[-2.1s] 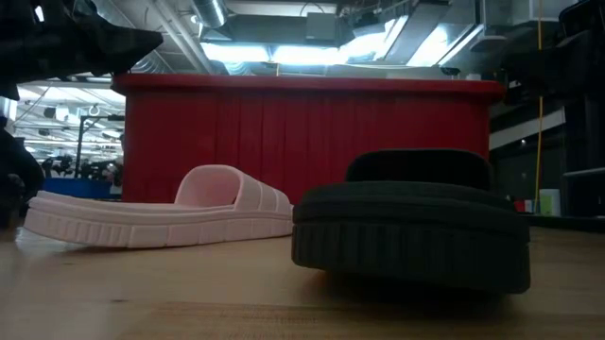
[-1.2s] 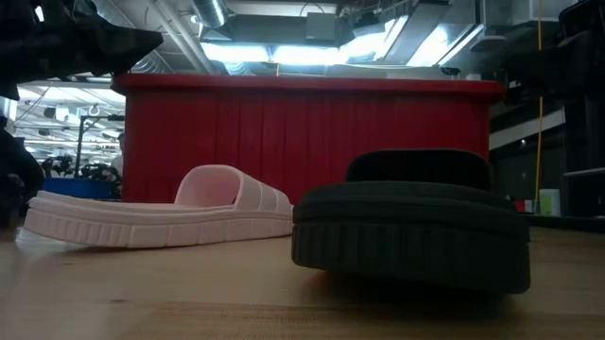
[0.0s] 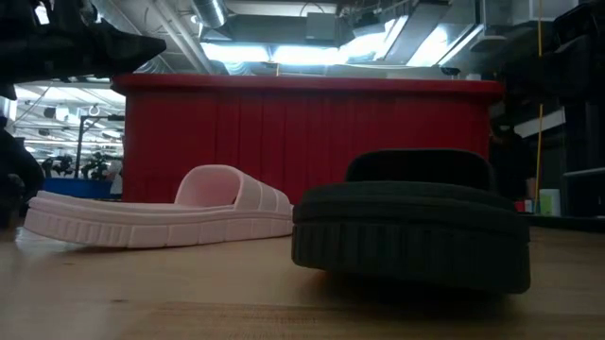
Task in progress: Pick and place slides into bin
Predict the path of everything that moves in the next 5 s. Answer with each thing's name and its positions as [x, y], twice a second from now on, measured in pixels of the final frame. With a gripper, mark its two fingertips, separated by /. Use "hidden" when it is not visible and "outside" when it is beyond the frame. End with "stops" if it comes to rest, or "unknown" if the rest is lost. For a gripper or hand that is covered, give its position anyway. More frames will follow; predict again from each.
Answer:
robot's left gripper: [162, 42]/[162, 42] [152, 25]/[152, 24] [147, 8]/[146, 8] [151, 6]/[151, 6] outside outside outside [54, 16]/[54, 16] [9, 50]/[9, 50] [13, 56]/[6, 53] outside
robot's right gripper: [496, 60]/[495, 60] [496, 60]/[495, 60] [497, 33]/[496, 33] outside outside outside outside outside [423, 2]/[422, 3] [431, 22]/[431, 22] [432, 24]/[432, 25]

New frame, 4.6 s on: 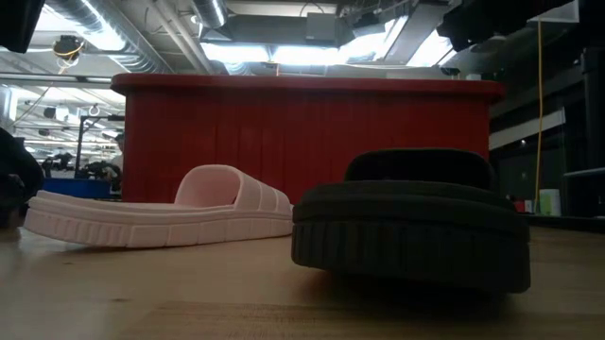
black slide sandal: [8, 181] [8, 181] [8, 181] [8, 181] [8, 181] [8, 182] [8, 184] [5, 186] [16, 164] [56, 118] [150, 44]
robot's left gripper: [14, 57]/[6, 53] outside outside [25, 125]/[21, 140] [5, 128]/outside outside outside outside [4, 121]/[4, 121] [65, 82]/[64, 82] outside
robot's right gripper: [431, 22]/[431, 22] [432, 24]/[432, 25] [432, 24]/[432, 25] [431, 20]/[430, 21] [431, 21]/[430, 21] [431, 21]/[431, 22] [431, 22]/[431, 22] [430, 20]/[430, 20] [426, 11]/[426, 12] stops

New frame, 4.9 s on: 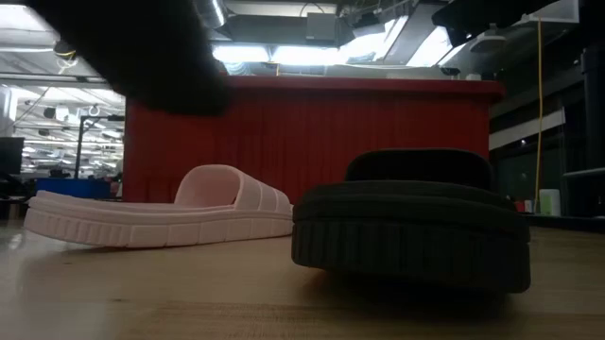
black slide sandal: [137, 49] [202, 24] [253, 9] [253, 38] [256, 77] hidden hidden hidden hidden hidden hidden
robot's left gripper: [138, 2]/[138, 2] outside outside [255, 25]/[255, 25] [257, 83]/[257, 83] [240, 116]/[240, 116] [234, 129]/[234, 130] [224, 144]/[224, 144] [225, 149]/[225, 149] [225, 159]/[225, 159] [223, 158]/[223, 159]
robot's right gripper: [426, 9]/[425, 10] outside outside outside outside outside [428, 4]/[428, 4] stops

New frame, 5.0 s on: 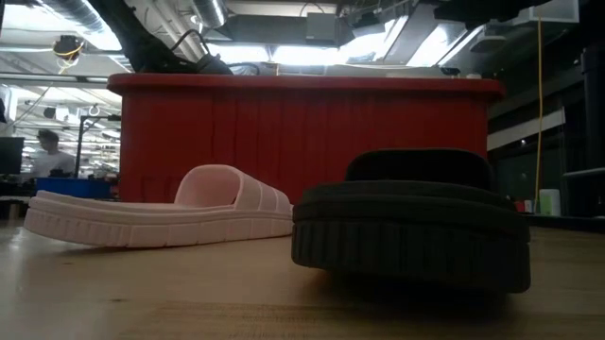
robot's left gripper: [223, 158]/[223, 159] [225, 156]/[224, 161] [226, 154]/[225, 162] [232, 148]/[230, 155] [228, 151]/[225, 157] [226, 150]/[224, 157] [226, 147]/[224, 153] [240, 119]/[238, 125] [245, 73]/[245, 79] [231, 47]/[231, 47] [226, 31]/[226, 31]
robot's right gripper: [428, 4]/[428, 5] [429, 5]/[428, 5] [430, 8]/[429, 8] [429, 7]/[429, 7] [430, 10]/[430, 10] [430, 8]/[429, 8] [430, 9]/[430, 10] [431, 12]/[431, 12] stops

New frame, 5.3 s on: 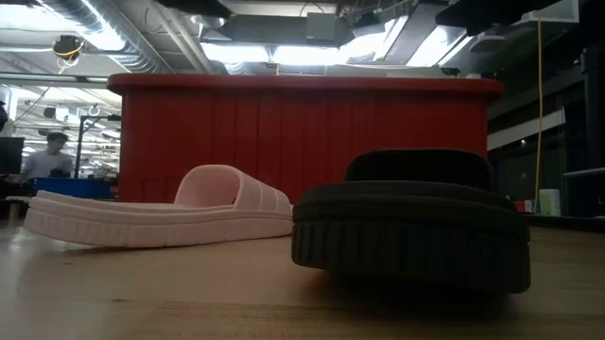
robot's left gripper: [227, 11]/[227, 11] [225, 16]/[225, 16] outside [225, 5]/[225, 5] [232, 9]/[232, 8] [235, 8]/[233, 5] outside outside outside outside outside
robot's right gripper: [430, 10]/[430, 11] outside outside outside [478, 70]/[477, 71] [470, 119]/[460, 124] [497, 47]/[480, 66] [507, 46]/[507, 46] [500, 69]/[499, 69] [496, 60]/[487, 71] [490, 52]/[484, 76]

